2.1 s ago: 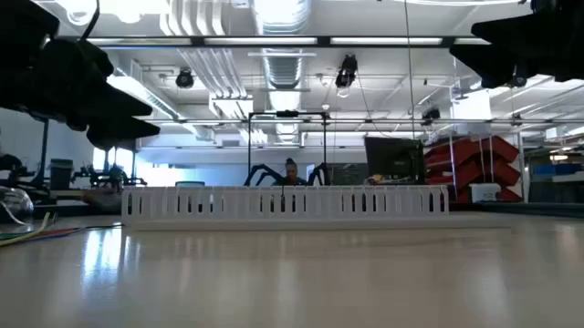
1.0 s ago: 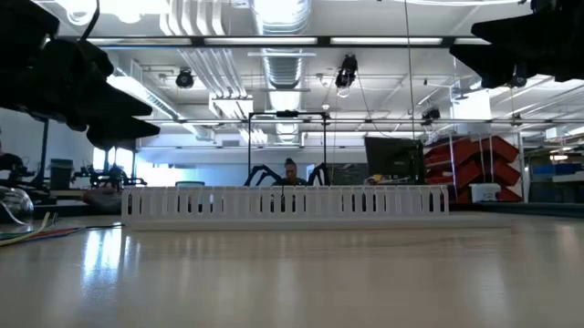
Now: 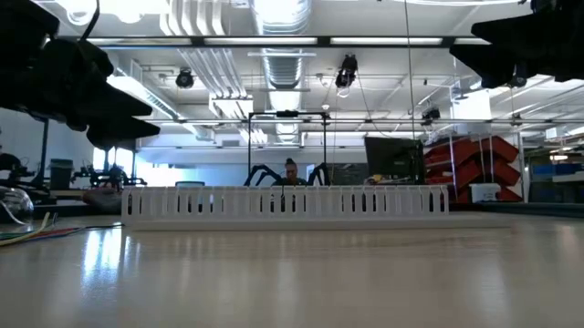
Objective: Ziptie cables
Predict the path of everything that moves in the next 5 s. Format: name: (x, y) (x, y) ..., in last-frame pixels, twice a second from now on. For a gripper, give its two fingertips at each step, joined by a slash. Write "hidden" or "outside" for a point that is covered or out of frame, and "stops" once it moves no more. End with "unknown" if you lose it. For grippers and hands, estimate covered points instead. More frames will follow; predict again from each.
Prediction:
left gripper: (151, 110)/(160, 130) (151, 110)/(160, 130) (153, 101)/(161, 123) (156, 79)/(164, 105) (159, 61)/(167, 90) (165, 61)/(170, 87) (159, 78)/(158, 96) (135, 109)/(124, 113) (120, 81)/(109, 86) outside outside
right gripper: (472, 29)/(450, 49) (472, 28)/(450, 49) (471, 3)/(449, 44) (457, 11)/(439, 48) (434, 21)/(421, 52) (372, 40)/(368, 60) (331, 53)/(331, 65) (325, 49)/(321, 64) (349, 15)/(337, 39) (368, 0)/(351, 19) (364, 5)/(348, 22)

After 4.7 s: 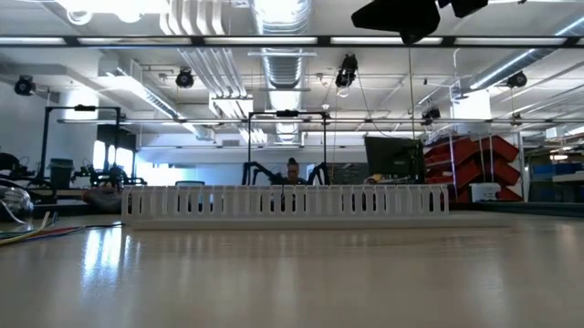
multicolored wire bundle: (41, 233) (41, 233) (41, 233) (41, 233) (41, 233) (41, 233) (41, 233) (41, 233) (39, 233) (38, 255) (196, 202)
black zip tie: hidden hidden hidden hidden hidden hidden hidden hidden hidden (32, 248) (109, 235)
clear safety glasses: (13, 206) (13, 206) (13, 206) (13, 206) (13, 206) (13, 206) (13, 206) (13, 206) (13, 206) (27, 204) (37, 207)
right gripper: (369, 0)/(351, 18) (360, 9)/(346, 25) (354, 16)/(341, 30) (352, 17)/(339, 31) (348, 19)/(337, 33) (348, 22)/(337, 35) (349, 28)/(338, 39) (349, 29)/(339, 41) (349, 29)/(339, 41) (346, 22)/(337, 34) (351, 47)/(339, 53)

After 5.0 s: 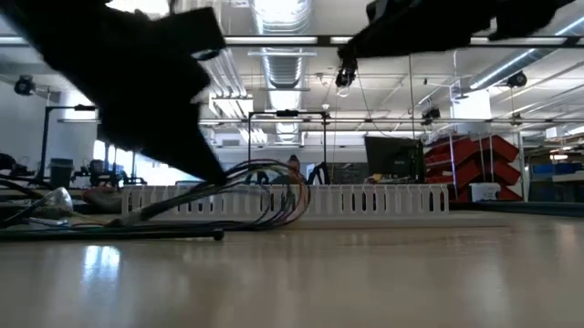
multicolored wire bundle: (196, 202) (164, 227) (155, 233) (155, 233) (155, 233) (155, 233) (158, 232) (242, 197) (328, 159) (337, 145) (343, 137)
black zip tie: (109, 235) (113, 235) (114, 235) (114, 235) (114, 235) (114, 235) (120, 235) (128, 234) (133, 233) stops
white slotted cable duct: (285, 205) (285, 205) (279, 204) (267, 204) (260, 203) stops
left gripper: (222, 183)/(226, 179) (179, 130)/(185, 124) (195, 149)/(201, 141) (211, 179)/(218, 172) (211, 100)/(217, 92) (205, 53)/(212, 44) (210, 59)/(218, 49) (210, 62)/(218, 51) (221, 57)/(230, 46) (263, 37)/(275, 28) (287, 25)/(301, 16)
right gripper: (351, 47)/(339, 53) (323, 161)/(310, 148) (322, 213)/(314, 201) (325, 212)/(321, 204) (283, 184)/(279, 179) (228, 217)/(224, 205) (229, 243)/(226, 232) (305, 142)/(301, 135) (368, 44)/(361, 37) outside outside

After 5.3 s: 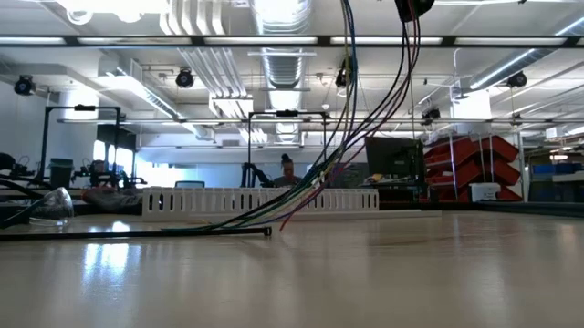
multicolored wire bundle: (345, 137) (347, 137) (351, 130) (356, 123) (353, 123) (349, 123) (352, 125) (379, 132) (401, 137) (401, 131) (412, 123)

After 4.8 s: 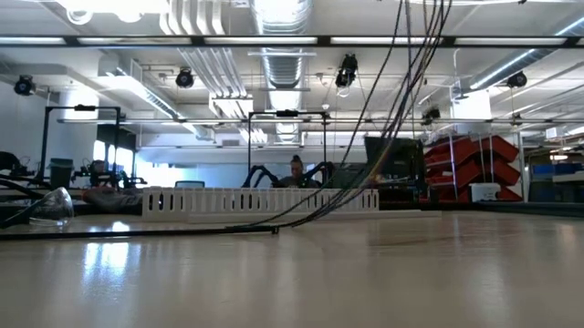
multicolored wire bundle: (394, 123) (438, 123) (433, 123) (438, 123) (443, 123) (352, 115) (309, 98) (295, 110) (273, 101) (249, 80) (235, 81)
black zip tie: (139, 233) (151, 234) (139, 236) (132, 238) (116, 251) (121, 256) (134, 255) (140, 254) (141, 254) (141, 254) (135, 251)

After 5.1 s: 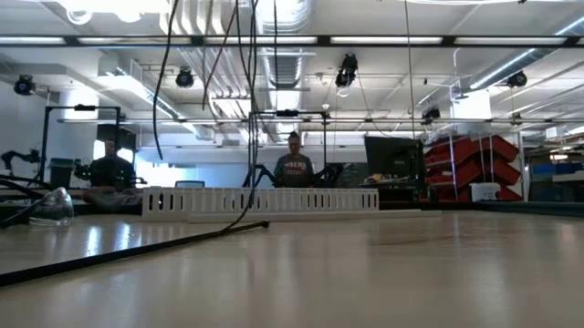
multicolored wire bundle: (233, 82) (245, 77) (272, 59) (236, 74) (206, 88) (193, 96) (193, 96) (234, 77) (261, 65) (357, 75) (429, 105)
black zip tie: (134, 250) (123, 251) (123, 251) (123, 251) (122, 249) (117, 242) (191, 160) (313, 148) (372, 123) (374, 109) (351, 114)
right gripper: outside outside outside outside (241, 227)/(237, 222) (230, 228)/(225, 223) (291, 142)/(285, 137) (427, 89)/(422, 84) (460, 93)/(455, 88) (458, 111)/(455, 106) (468, 123)/(464, 117)

